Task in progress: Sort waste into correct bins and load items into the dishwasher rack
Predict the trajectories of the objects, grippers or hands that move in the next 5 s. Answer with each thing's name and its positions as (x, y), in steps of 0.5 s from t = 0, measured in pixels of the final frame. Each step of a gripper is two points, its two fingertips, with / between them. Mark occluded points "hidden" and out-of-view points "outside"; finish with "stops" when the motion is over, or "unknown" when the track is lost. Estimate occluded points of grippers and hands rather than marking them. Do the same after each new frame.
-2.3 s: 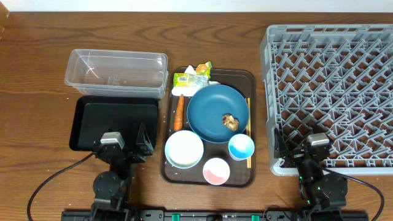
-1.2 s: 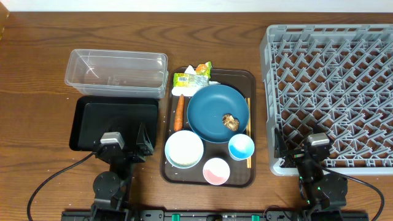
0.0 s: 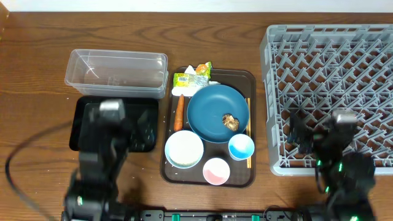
dark blue plate: (218, 114) (218, 114) (218, 114) (218, 114) (209, 106) (195, 93) (164, 98) (123, 114) (109, 109) (108, 105) (108, 105)
brown mushroom: (230, 122) (230, 122) (230, 122) (230, 122) (223, 115) (210, 103) (179, 107) (137, 120) hidden hidden hidden
robot's left gripper: (117, 110)/(149, 110) (154, 98)/(180, 99) (166, 106)/(191, 111) (180, 106)/(197, 110) (193, 111)/(193, 111) (167, 88)/(168, 88) (142, 92)/(143, 92) (90, 119)/(91, 118) (86, 110)/(86, 110) (90, 102)/(91, 102) (88, 102)/(89, 102)
robot's right gripper: (292, 109)/(328, 108) (266, 83)/(296, 78) (262, 80)/(291, 78) (263, 82)/(292, 83) (265, 81)/(294, 82) stops

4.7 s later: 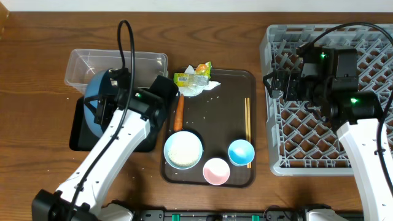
dark blue plate: (107, 105) (109, 104) (110, 104) (163, 92) (216, 79) (249, 69) (312, 74) (375, 78) (376, 76) (370, 75) (364, 79)
robot's left gripper: (89, 102)/(89, 102) (87, 101)/(87, 101) (93, 99)/(94, 99) (136, 77)/(137, 77) (173, 76)/(174, 76) (164, 72)/(198, 77) (161, 71)/(196, 77) stops
robot's right gripper: (265, 79)/(294, 80) (265, 80)/(294, 81) (265, 82)/(294, 82) (254, 74)/(276, 72) (229, 84)/(237, 81) (284, 69)/(284, 69) outside outside (388, 59)/outside (370, 60)/outside (334, 58)/(365, 48)

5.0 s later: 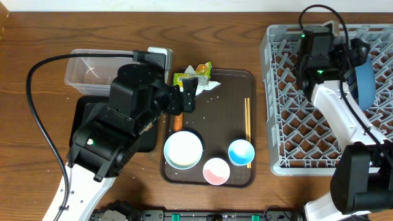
pink cup: (216, 171) (216, 171) (216, 171) (216, 171) (216, 171) (216, 171) (216, 171) (211, 171) (198, 156) (191, 106) (201, 104)
robot's left gripper: (161, 73)/(196, 79) (155, 71)/(191, 78) (163, 98)/(192, 106) (168, 140)/(185, 145) (187, 149)/(201, 158) (204, 151)/(217, 166) (207, 159)/(216, 169) (202, 167)/(203, 168) (192, 150)/(192, 151) (180, 97)/(181, 97) (193, 98)/(193, 98)
robot's right gripper: (334, 58)/(365, 48) (269, 75)/(300, 69) (250, 94)/(273, 91) (248, 92)/(270, 89) (247, 91)/(271, 88) (247, 92)/(271, 89) (247, 93)/(271, 90) (248, 94)/(271, 91) (248, 94)/(271, 92) (229, 98)/(238, 89) (226, 108)/(219, 88)

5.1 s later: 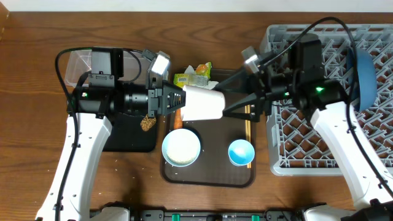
pink cup: (203, 103) (203, 99) (226, 93) (316, 104) (354, 138) (349, 136) (344, 134) stops
light blue cup: (241, 152) (241, 152) (241, 152) (241, 152) (241, 152) (241, 152) (241, 152) (241, 152) (241, 152) (224, 107) (214, 98)
robot's left gripper: (193, 98)/(193, 98) (192, 94)/(192, 95) (181, 73)/(188, 88) (178, 72)/(184, 86) (178, 73)/(184, 86) (178, 74)/(184, 87) (183, 80)/(190, 93) (222, 127)/(235, 146) (234, 142)/(240, 148) (219, 103)/(219, 103) (204, 91)/(204, 91)
robot's right gripper: (224, 110)/(216, 90) (204, 108)/(201, 95) (230, 97)/(238, 90) (316, 116)/(334, 122) (350, 138)/(366, 149) (339, 128)/(358, 143) (346, 101)/(365, 117) (335, 92)/(355, 106) (334, 92)/(354, 106) (324, 95)/(346, 106) (250, 100)/(259, 86)

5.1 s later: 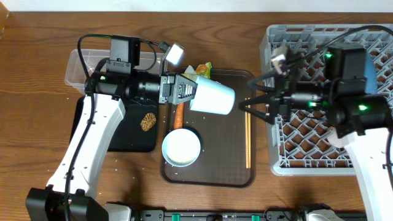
light blue cup: (212, 96) (233, 90) (267, 82) (350, 101) (391, 126) (384, 130) (376, 132) stops
robot's left gripper: (204, 91)/(204, 92) (203, 91)/(203, 92) (200, 83)/(201, 93) (199, 82)/(199, 92) (199, 82)/(199, 91) (196, 80)/(201, 89) (189, 87)/(201, 91) (173, 124)/(200, 135) (196, 158)/(208, 166) (199, 161)/(202, 164) (202, 160)/(203, 161)
robot's right gripper: (239, 104)/(245, 85) (218, 109)/(219, 97) (259, 95)/(268, 88) (363, 111)/(376, 121) (392, 122)/outside (385, 121)/outside (378, 105)/(389, 124) (336, 84)/(354, 94) (333, 82)/(350, 93) stops

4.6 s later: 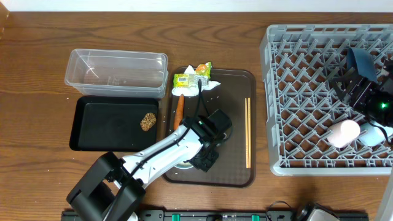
light blue bowl: (183, 149) (184, 148) (184, 148) (184, 148) (178, 139) (164, 118) (145, 115) (130, 119) (125, 120) stops
white rice: (183, 149) (184, 148) (184, 148) (184, 148) (184, 148) hidden (127, 138) (126, 138) stops
robot's left gripper: (201, 161)/(201, 162) (202, 160)/(202, 161) (199, 160)/(204, 164) (200, 160)/(202, 163) (196, 163)/(197, 163) (193, 123)/(194, 123) (147, 112)/(147, 112) (124, 119)/(124, 119) (123, 118)/(123, 118) stops

